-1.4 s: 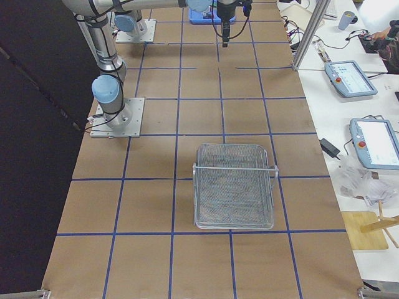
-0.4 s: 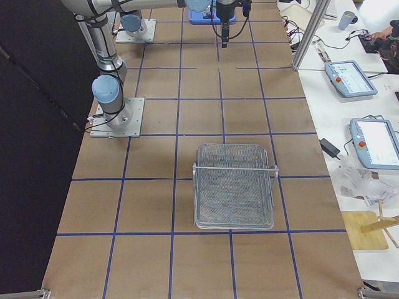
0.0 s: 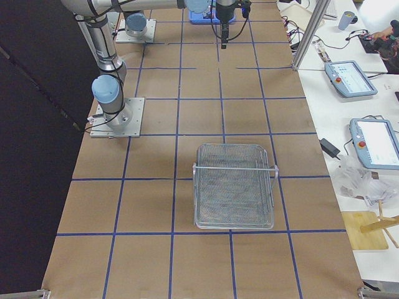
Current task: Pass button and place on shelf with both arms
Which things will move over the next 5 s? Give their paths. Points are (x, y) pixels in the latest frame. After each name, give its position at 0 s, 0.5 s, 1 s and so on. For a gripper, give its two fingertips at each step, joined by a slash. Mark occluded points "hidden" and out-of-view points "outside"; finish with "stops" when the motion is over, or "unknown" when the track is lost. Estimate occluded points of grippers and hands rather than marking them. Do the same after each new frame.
robot's left gripper: outside outside/(210, 4) (211, 3)/(213, 10) (208, 7)/(209, 14) (204, 10)/(205, 17) (203, 12)/(205, 18) (204, 14)/(205, 18) (207, 12)/(207, 15) (217, 3)/(217, 6) outside (229, 7)/(224, 8)

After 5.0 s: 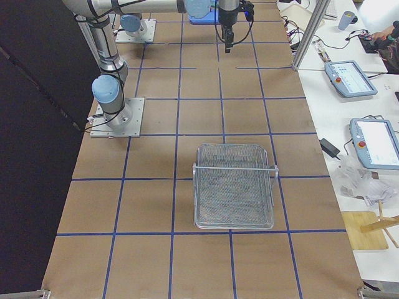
red push button: hidden hidden (218, 24) (219, 23) (218, 22) (217, 21) (216, 19) (215, 19) (217, 21) (221, 25) (230, 52)
robot's left gripper: (229, 8)/(224, 9) (230, 17)/(223, 17) (224, 25)/(218, 25) (221, 28)/(214, 27) (220, 26)/(213, 25) (220, 25)/(213, 24) (220, 24)/(213, 24) (220, 24)/(213, 23) (225, 20)/(209, 20) (225, 16)/(209, 16) (224, 2)/(210, 1)
robot's right gripper: (225, 39)/(228, 52) (223, 36)/(229, 51) (223, 27)/(231, 42) (219, 20)/(232, 29) (211, 22)/(226, 27) (207, 19)/(222, 24) (211, 20)/(219, 23) (212, 20)/(218, 22) (213, 20)/(219, 22) (219, 26)/(225, 29) (230, 51)/(236, 54)

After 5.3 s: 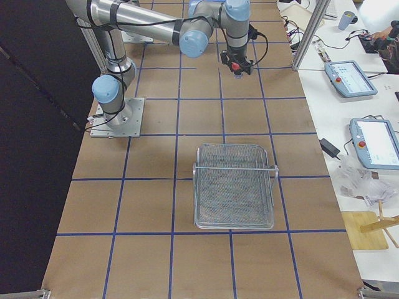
red push button: (236, 69) (229, 123) (224, 142) (221, 154) (220, 160) stops
robot's right gripper: (233, 73)/(240, 76) (227, 124)/(235, 128) (218, 157)/(226, 161) (216, 156)/(228, 162) (214, 150)/(234, 160) (226, 111)/(245, 120) (232, 58)/(245, 69) (230, 33)/(235, 46) (229, 33)/(232, 45) (228, 34)/(230, 47) (227, 36)/(228, 49)

